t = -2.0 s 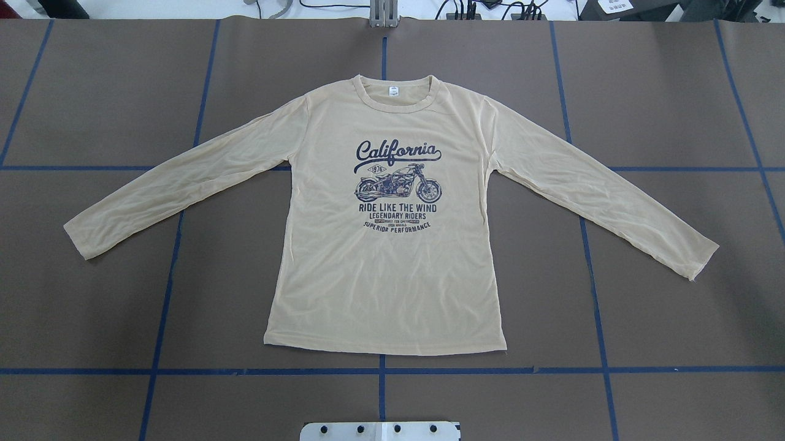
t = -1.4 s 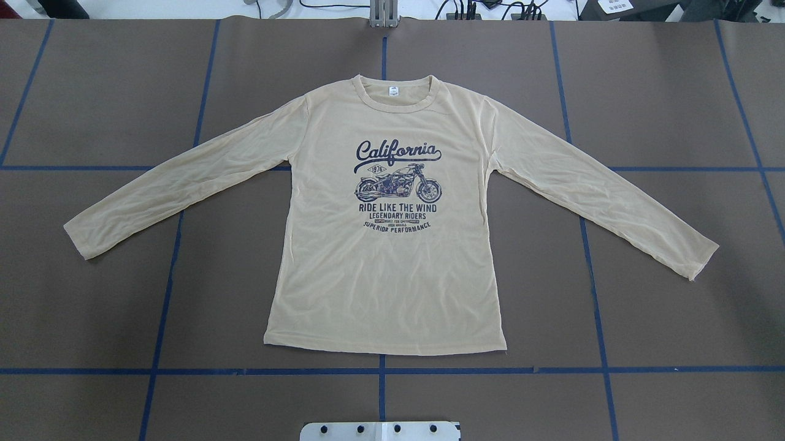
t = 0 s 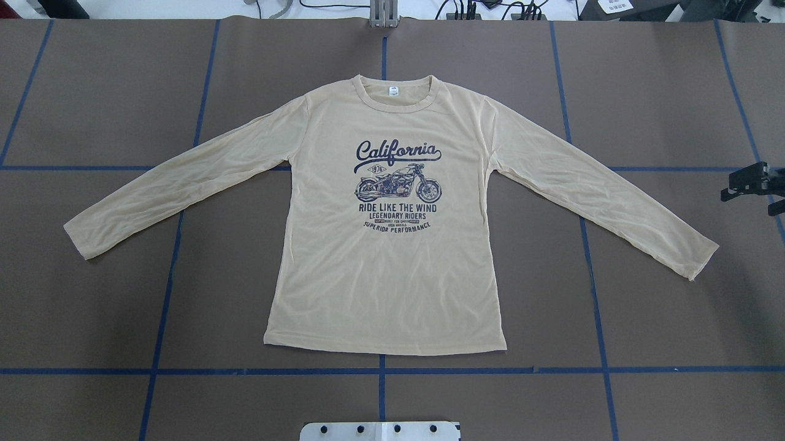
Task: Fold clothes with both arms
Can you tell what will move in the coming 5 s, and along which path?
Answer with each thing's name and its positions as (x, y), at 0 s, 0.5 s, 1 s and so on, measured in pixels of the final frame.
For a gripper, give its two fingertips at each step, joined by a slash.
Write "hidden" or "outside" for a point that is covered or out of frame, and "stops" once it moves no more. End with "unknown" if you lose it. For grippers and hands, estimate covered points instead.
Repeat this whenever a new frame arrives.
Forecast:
cream long-sleeved shirt: (391, 213) (391, 213) (391, 213) (391, 213) (391, 213) (391, 213) (386, 212) (373, 211) (367, 210) stops
robot's right gripper: (722, 198)/(766, 211) (699, 220)/(739, 231) (691, 232)/(732, 243) (695, 240)/(725, 247) (699, 243)/(721, 249) (707, 240)/(707, 241) (682, 196)/(682, 196) (564, 127)/(565, 128) (473, 88)/(473, 88) (412, 55)/(412, 56) (357, 68)/(358, 68)

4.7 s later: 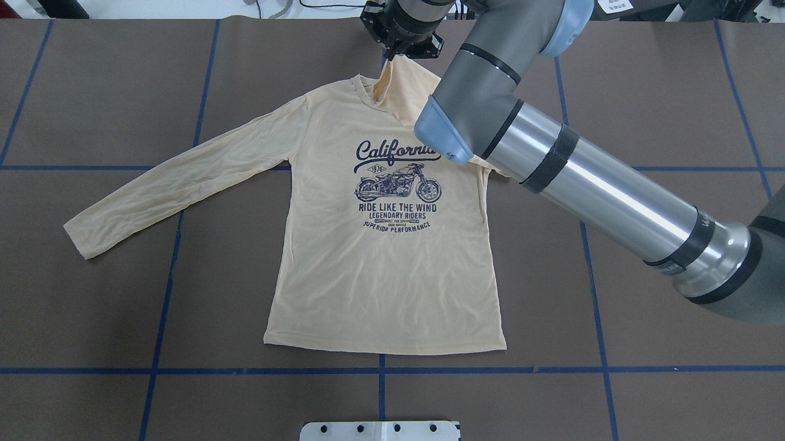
robot's left gripper: outside outside outside outside outside outside outside (18, 186)/(53, 192) (37, 207)/(69, 213) (46, 212)/(71, 216) (56, 221)/(78, 225)
robot's right gripper: (386, 57)/(386, 57) (338, 76)/(339, 76) (304, 100)/(305, 101) (283, 120)/(284, 120) (278, 135)/(286, 137) (261, 126)/(298, 138) (325, 113)/(374, 133) (432, 119)/(473, 139) (500, 132)/(541, 153) (515, 133)/(555, 154) (520, 137)/(560, 157)

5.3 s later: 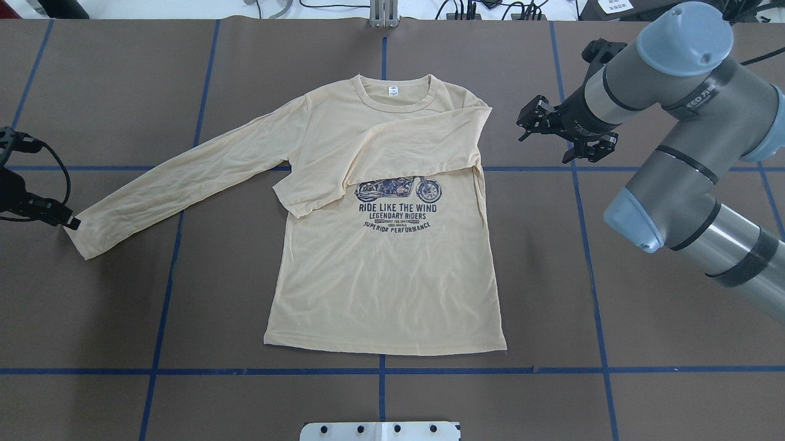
cream long-sleeved shirt: (359, 213) (359, 213) (359, 213) (364, 213) (372, 213) (378, 213) (382, 215) stops
robot's left gripper: (60, 223)/(79, 226) (68, 224)/(74, 226) (76, 221)/(76, 221) (120, 185)/(120, 185) (223, 124)/(223, 124) (303, 106)/(303, 106) (388, 127)/(388, 127) (427, 143)/(427, 142) (446, 160)/(446, 160) (453, 170)/(454, 170) (461, 172)/(466, 171)
robot's right gripper: (522, 138)/(562, 158) (522, 139)/(562, 159) (521, 139)/(561, 158) (531, 137)/(571, 156) (566, 138)/(606, 154) (581, 135)/(622, 151) (582, 135)/(623, 150) (582, 133)/(624, 149) stops

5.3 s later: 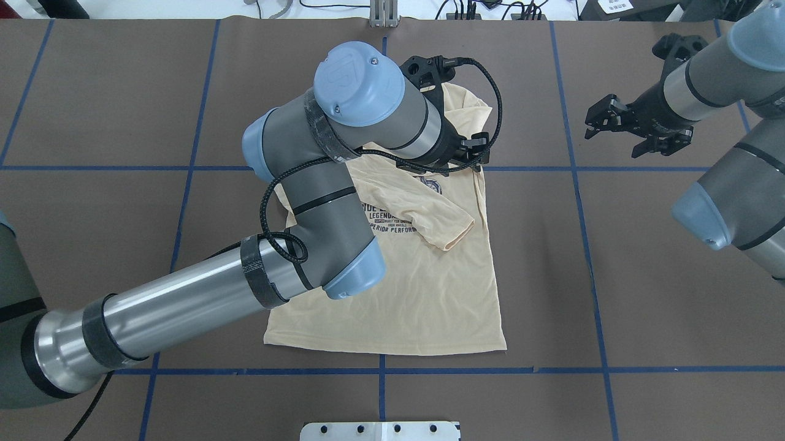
robot's left gripper: (452, 168)/(474, 165) (385, 154)/(430, 146) (328, 163)/(370, 157) (315, 168)/(357, 162) (315, 169)/(358, 162) (315, 169)/(357, 162) (315, 171)/(358, 164) (313, 173)/(355, 167) (312, 173)/(354, 167) (310, 175)/(352, 167) (278, 233)/(318, 214)
robot's right gripper: (587, 135)/(631, 152) (560, 158)/(603, 181) (515, 253)/(554, 282) (494, 323)/(527, 354) (495, 333)/(525, 361) (492, 335)/(521, 362) (491, 337)/(520, 363) (489, 339)/(514, 362) (493, 341)/(508, 355) (500, 341)/(500, 341) (504, 335)/(504, 335)

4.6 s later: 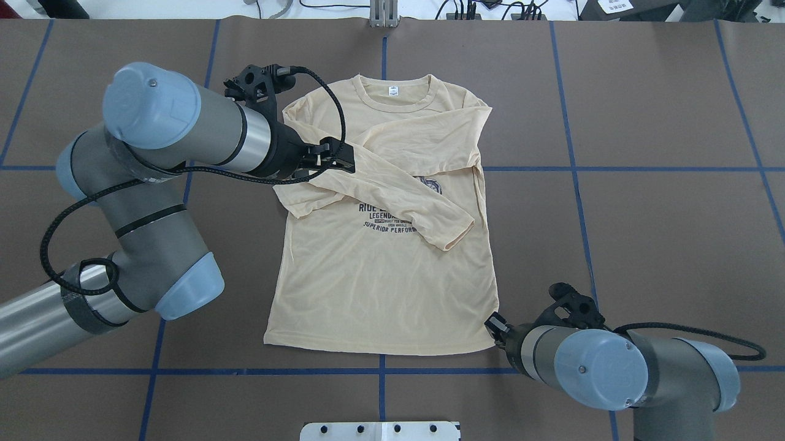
robot's left gripper: (308, 178)/(350, 169) (272, 246)/(311, 227) (258, 321)/(293, 302) (258, 347)/(288, 331) (262, 347)/(287, 334) (262, 347)/(285, 335) (264, 346)/(283, 335) (265, 344)/(282, 335) (265, 343)/(282, 334) (265, 342)/(280, 334) (274, 339)/(274, 338)

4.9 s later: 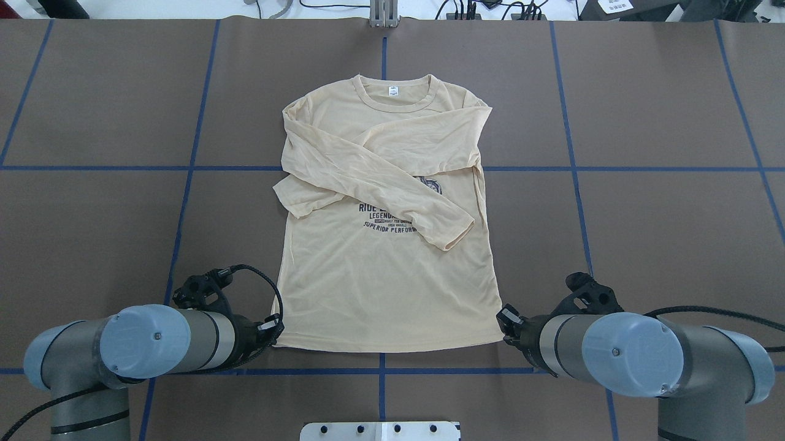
cream long-sleeved shirt: (385, 218) (386, 221) (386, 240) (386, 241) (384, 216) (382, 196) (381, 185) (379, 174) (379, 171) stops
robot's left gripper: (273, 338)/(274, 338) (270, 344)/(271, 343) (263, 364)/(264, 364) (274, 361)/(275, 360) (263, 265)/(264, 264) (262, 207)/(263, 207) (261, 158)/(262, 157) (261, 128)/(262, 127) (266, 120)/(267, 120) (269, 117)/(270, 117) (272, 118)/(273, 117)
robot's right gripper: (509, 337)/(509, 337) (514, 338)/(514, 338) (528, 358)/(528, 358) (533, 340)/(533, 340) (522, 262)/(522, 262) (518, 199)/(518, 199) (506, 149)/(506, 149) (496, 117)/(496, 117) (494, 111)/(494, 111) (488, 116)/(488, 116) (485, 119)/(489, 122)

